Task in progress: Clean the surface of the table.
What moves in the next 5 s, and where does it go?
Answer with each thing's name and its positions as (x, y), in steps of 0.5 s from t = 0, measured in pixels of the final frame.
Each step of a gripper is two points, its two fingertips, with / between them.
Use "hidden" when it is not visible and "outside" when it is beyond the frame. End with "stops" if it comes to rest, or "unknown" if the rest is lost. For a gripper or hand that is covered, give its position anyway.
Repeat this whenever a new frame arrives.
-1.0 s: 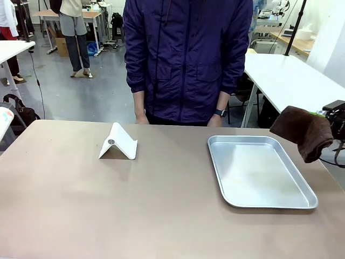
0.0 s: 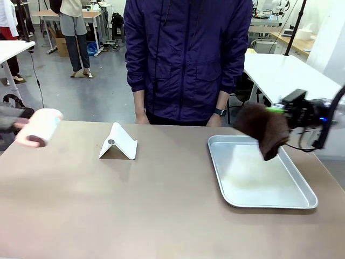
pink lint roller with black handle: (30, 125) (81, 112) (111, 118) (113, 119) (114, 123) (124, 129) (125, 134) stops
brown rolled towel: (263, 129) (211, 131) (195, 136) (192, 139) (182, 140) (171, 155) (174, 160) (174, 162) stops
robot's left gripper: outside (60, 98)/(58, 105) (96, 103)/(92, 109) (99, 104)/(96, 109) (101, 108)/(97, 112) (115, 112)/(110, 115) (119, 118)/(114, 120) stops
robot's right gripper: (269, 115)/(271, 111) (216, 120)/(216, 117) (197, 125)/(197, 122) (196, 129)/(196, 126) (183, 131)/(183, 128) (170, 146)/(169, 144) (178, 152)/(177, 150) (177, 156)/(175, 154) stops

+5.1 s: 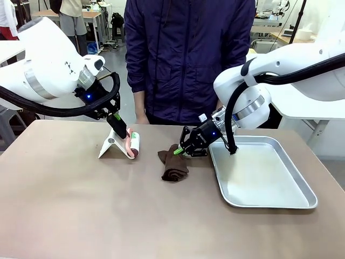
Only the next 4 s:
robot's left gripper: (119, 119)/(114, 121) (118, 119)/(113, 122) (122, 116)/(105, 123) (115, 116)/(100, 123) (116, 112)/(94, 121) (114, 105)/(93, 117) (72, 107)/(64, 130) (29, 119)/(44, 144) (37, 120)/(50, 146)
robot's right gripper: (176, 157)/(175, 155) (176, 157)/(175, 155) (180, 161)/(171, 151) (185, 164)/(171, 147) (186, 164)/(171, 147) (191, 154)/(178, 135) (222, 144)/(221, 116) (259, 142)/(267, 113) (260, 141)/(268, 114)

